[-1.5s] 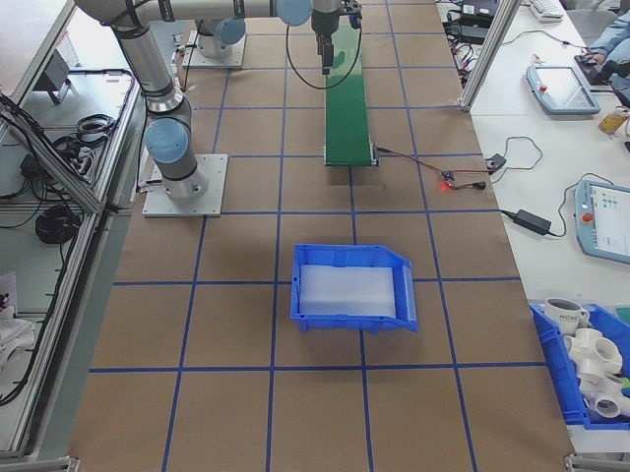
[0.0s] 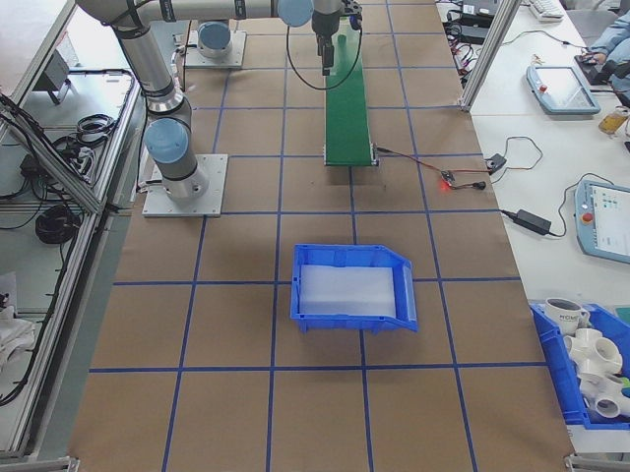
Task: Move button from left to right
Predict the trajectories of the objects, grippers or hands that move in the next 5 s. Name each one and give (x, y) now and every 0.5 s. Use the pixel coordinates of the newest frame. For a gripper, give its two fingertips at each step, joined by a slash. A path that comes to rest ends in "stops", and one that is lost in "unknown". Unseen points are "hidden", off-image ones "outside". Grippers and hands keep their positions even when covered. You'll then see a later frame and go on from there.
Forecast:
robot gripper: (326, 76)/(328, 68) (326, 76)/(328, 68) (326, 76)/(328, 68) (326, 76)/(328, 68) (326, 77)/(328, 69) (338, 88)/(340, 81) (349, 102)/(351, 95) (354, 114)/(356, 107) (355, 113)/(357, 106) (354, 103)/(356, 96) (358, 98)/(359, 92)

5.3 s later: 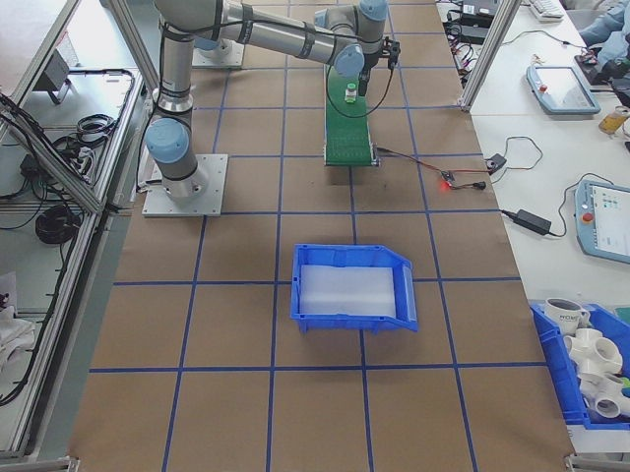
small green and white push button: (350, 93) (351, 102) (357, 110) (364, 118) (371, 125) (368, 166) (363, 214) (360, 245) (358, 263) (357, 274) hidden
robot gripper: (361, 96)/(362, 89) (360, 108)/(361, 101) (364, 117)/(366, 110) (369, 125)/(371, 118) (373, 133)/(377, 125) (367, 171)/(374, 167) (358, 217)/(370, 218) (353, 246)/(367, 249) (352, 263)/(366, 266) (349, 275)/(365, 278) (344, 277)/(366, 281)

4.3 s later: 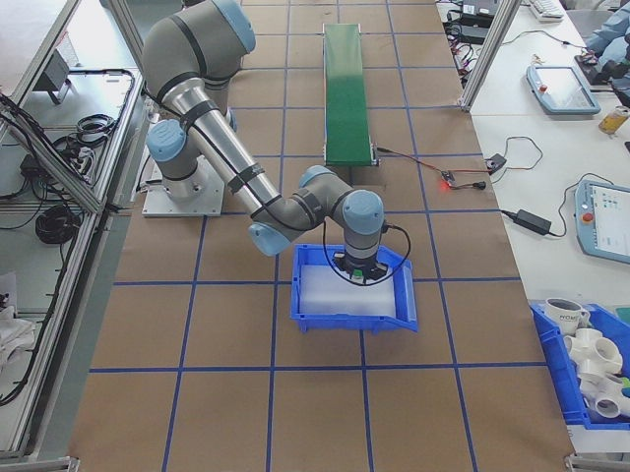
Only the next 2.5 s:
robot gripper: (350, 274)/(365, 276) (345, 276)/(366, 280) (340, 277)/(366, 282) (332, 209)/(362, 219) (328, 132)/(353, 148) (327, 74)/(344, 93)

